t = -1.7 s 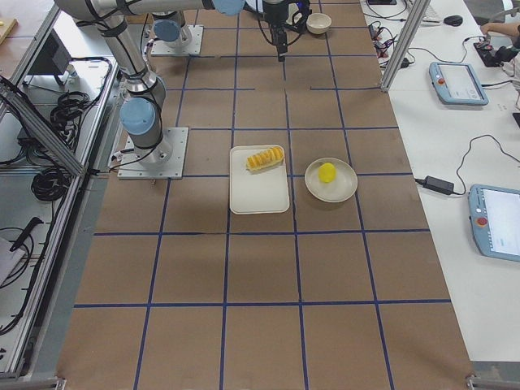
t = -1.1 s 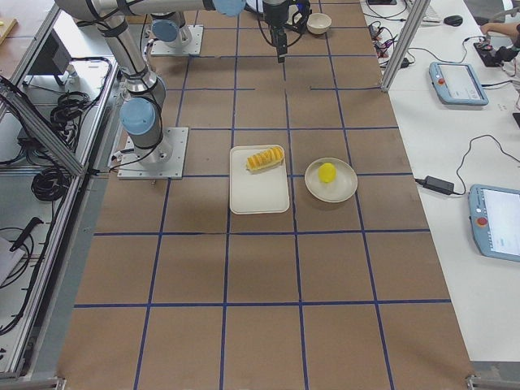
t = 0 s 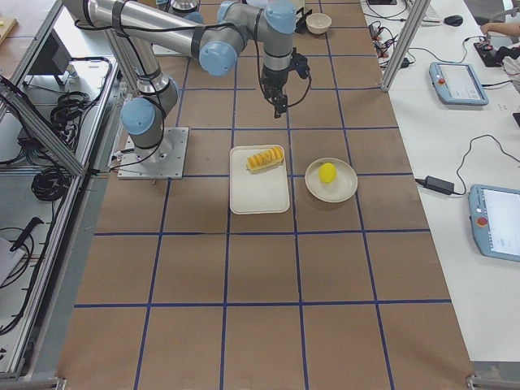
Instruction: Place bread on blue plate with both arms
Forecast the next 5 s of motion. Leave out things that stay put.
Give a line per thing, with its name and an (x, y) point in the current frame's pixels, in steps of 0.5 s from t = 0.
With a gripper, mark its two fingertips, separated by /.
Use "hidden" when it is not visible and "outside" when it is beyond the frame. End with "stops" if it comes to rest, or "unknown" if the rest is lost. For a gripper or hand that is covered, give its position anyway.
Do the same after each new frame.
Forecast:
right gripper: (277, 118)/(283, 111) (273, 130)/(277, 123) (270, 142)/(272, 134) (270, 151)/(270, 144) (270, 160)/(267, 152) (269, 163)/(265, 154) stops

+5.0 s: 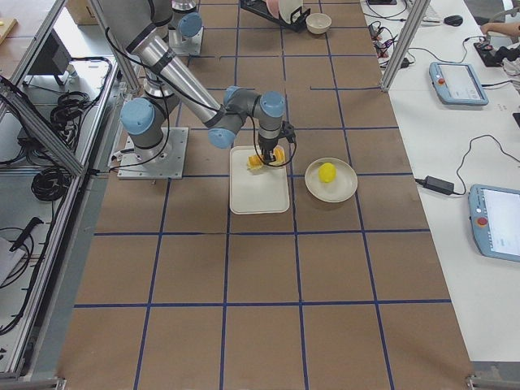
yellow ridged bread: (266, 158) (274, 155) (280, 132) (280, 109) (279, 87) (277, 71) (274, 71) (272, 71) (270, 72) (269, 76) (270, 80)
blue plate: hidden (265, 4) (270, 43) (271, 63) (271, 75) (271, 84) stops
right gripper: (268, 163)/(266, 157) (275, 159)/(273, 152) (282, 136)/(280, 130) (282, 113)/(280, 107) (279, 92)/(278, 86) (277, 75)/(277, 69) (274, 75)/(274, 69) (272, 75)/(272, 70) (270, 76)/(270, 70) (269, 80)/(269, 74) (270, 86)/(270, 78)

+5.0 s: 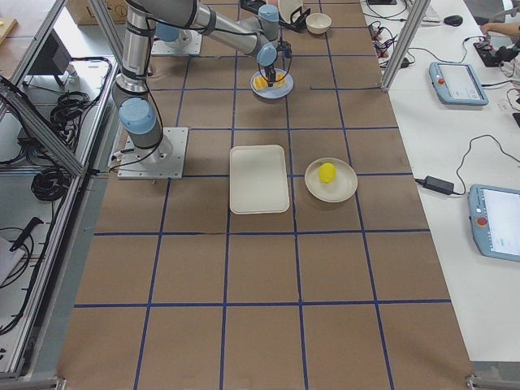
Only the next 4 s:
right gripper: (271, 86)/(270, 79) (275, 79)/(274, 72) (279, 73)/(279, 66) (281, 67)/(281, 61) (282, 64)/(282, 57) (282, 60)/(282, 54) stops

